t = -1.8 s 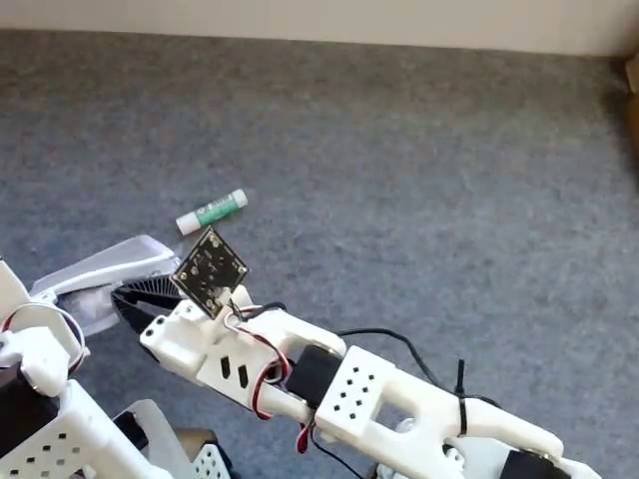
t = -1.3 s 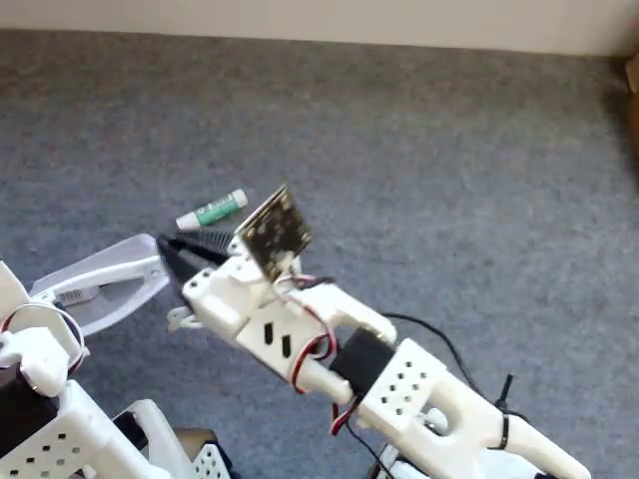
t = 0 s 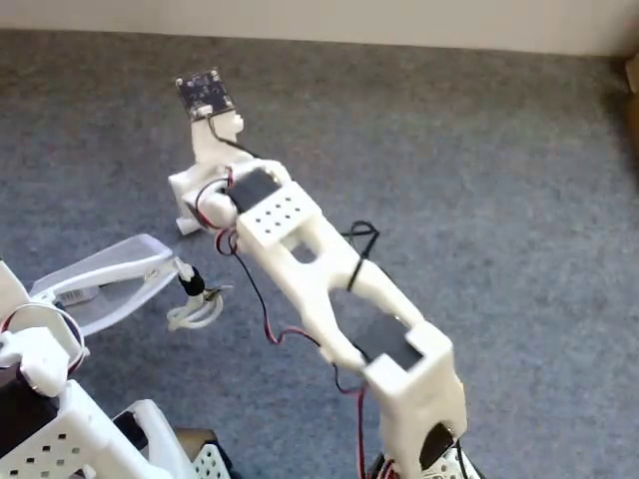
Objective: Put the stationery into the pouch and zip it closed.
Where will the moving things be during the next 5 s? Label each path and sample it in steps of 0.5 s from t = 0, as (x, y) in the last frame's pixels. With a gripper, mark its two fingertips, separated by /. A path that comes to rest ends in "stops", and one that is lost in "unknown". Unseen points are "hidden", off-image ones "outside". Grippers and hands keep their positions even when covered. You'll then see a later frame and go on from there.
green and white glue stick: (212, 212) (211, 212) (210, 212) (215, 221) (220, 231) (227, 245) (235, 264) (237, 267) (236, 268) (254, 265) (277, 260)
right gripper: (207, 219)/(231, 207) (206, 221)/(231, 208) (205, 221)/(229, 207) (213, 224)/(234, 210) (222, 227)/(239, 214) (232, 237)/(247, 224) (243, 250)/(255, 238) (249, 279)/(252, 252) (248, 287)/(249, 258) (264, 280)/(267, 257) (285, 271)/(290, 254)

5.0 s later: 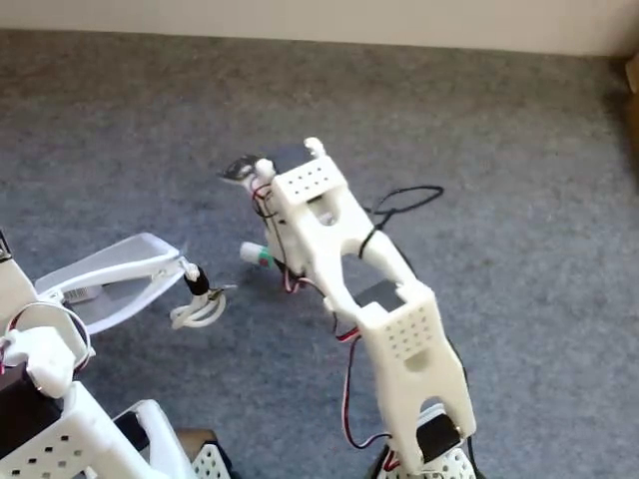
green and white glue stick: (277, 260) (307, 275) (309, 280) (310, 283) (299, 296) (305, 279) (274, 307) (168, 274) (143, 281) (119, 281) (110, 279)
right gripper: (285, 271)/(290, 254) (313, 282)/(318, 267) (282, 288)/(307, 265) (277, 292)/(305, 267) (278, 296)/(297, 280) (285, 274)/(304, 262) (251, 298)/(271, 282) (123, 270)/(160, 242) (98, 279)/(135, 251) (75, 275)/(112, 246) (73, 273)/(107, 243)

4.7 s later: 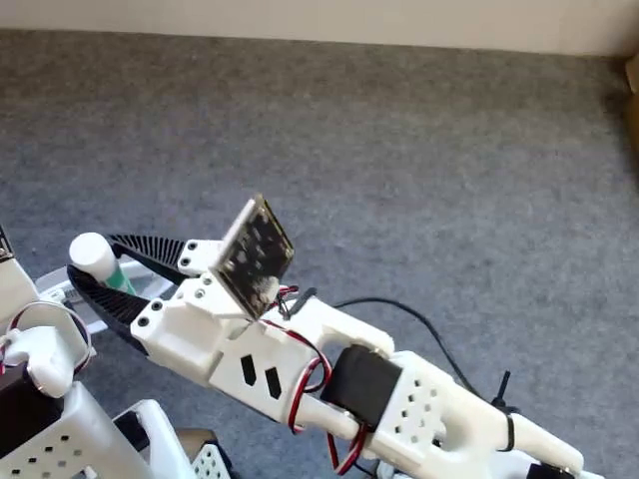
green and white glue stick: (110, 276) (110, 281) (106, 275) (120, 270) (112, 289) (108, 299) stops
right gripper: (68, 267)/(104, 237) (76, 276)/(110, 246) (73, 265)/(104, 241) (85, 263)/(113, 228) (136, 227)/(174, 192) (190, 214)/(234, 181) (217, 295)/(255, 256) (191, 319)/(224, 282) (190, 293)/(225, 260) (187, 289)/(211, 265) (181, 289)/(203, 265)

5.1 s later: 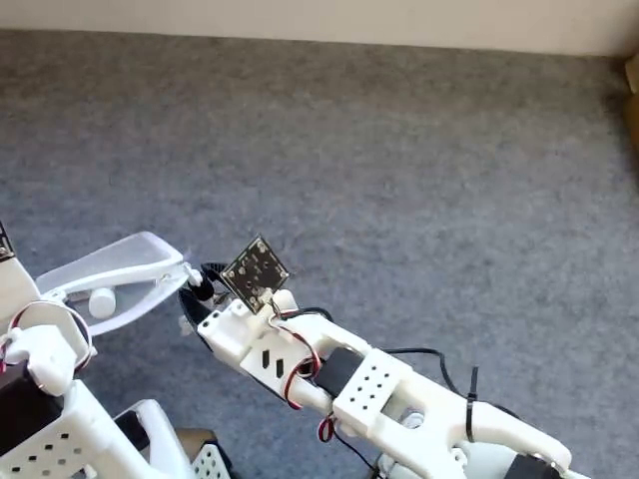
green and white glue stick: (108, 299) (108, 299) (131, 278) (183, 261) hidden hidden hidden (295, 220) stops
slim pink and white box: (84, 293) (84, 293) hidden hidden hidden hidden hidden (268, 201) stops
translucent zipper pouch: (112, 280) (112, 280) (130, 270) (175, 252) (225, 229) (256, 215) (273, 217) (290, 218) (297, 219) stops
left gripper: (59, 294)/(64, 299) (59, 294)/(64, 299) (85, 273)/(91, 277) (144, 245)/(150, 249) (217, 221)/(224, 226) (254, 215)/(266, 226) (245, 226)/(269, 252) (235, 236)/(271, 278) (236, 251)/(275, 299) (242, 257)/(279, 301) (246, 253)/(280, 293)
right gripper: (180, 289)/(202, 264) (177, 289)/(193, 271) (215, 316)/(228, 301) (239, 333)/(256, 318) (249, 336)/(270, 320) (260, 328)/(280, 312) (275, 311)/(296, 297) (290, 293)/(312, 282) (297, 285)/(319, 275) stops

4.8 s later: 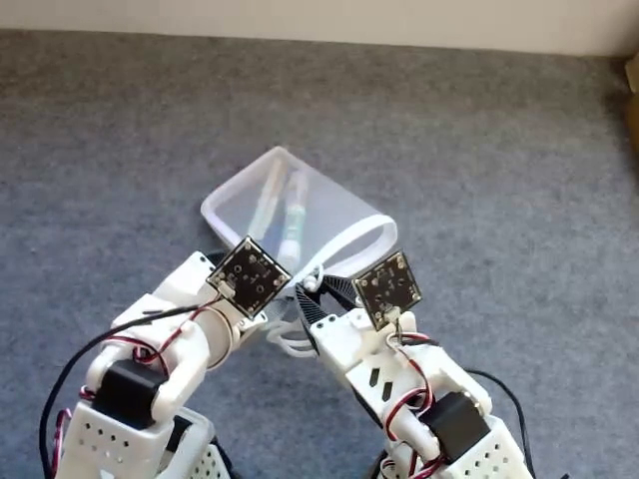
green and white glue stick: (295, 220) (295, 218) (296, 217) (295, 217) (291, 212) (286, 203) (281, 198) stops
translucent zipper pouch: (297, 219) (298, 217) (299, 216) (299, 216) (295, 212) (288, 204) (283, 200) stops
left gripper: (244, 253)/(280, 295) (251, 251)/(280, 289) (255, 248)/(281, 284) (272, 250)/(289, 278) (279, 249)/(290, 268) (276, 243)/(284, 257) (272, 240)/(278, 249) stops
right gripper: (297, 284)/(319, 275) (298, 285)/(322, 275) (299, 285)/(323, 275) (298, 294)/(320, 281) (311, 279)/(327, 268) (332, 245)/(343, 238) (346, 222)/(353, 219) (318, 254)/(337, 234) (288, 291)/(318, 253) (303, 272)/(322, 250) (318, 253)/(326, 248)

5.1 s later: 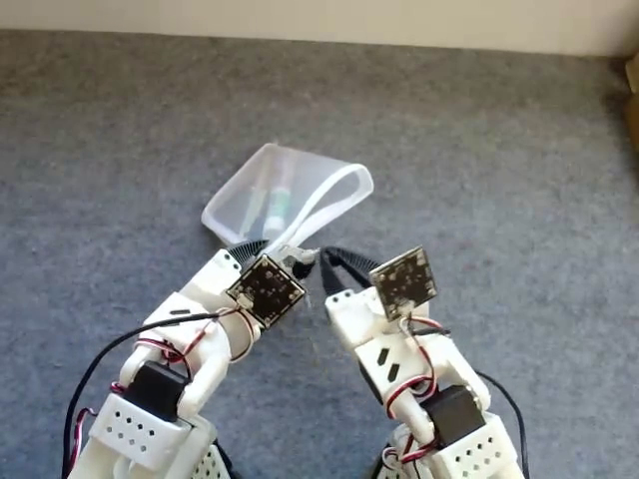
right gripper: (321, 249)/(326, 247) (346, 233)/(352, 231) (321, 267)/(342, 256) (300, 288)/(330, 265) (288, 287)/(321, 261) (289, 264)/(313, 250) (304, 251)/(318, 245) (346, 221)/(361, 215) (383, 197)/(400, 191) (401, 197)/(433, 197) (407, 200)/(449, 205)

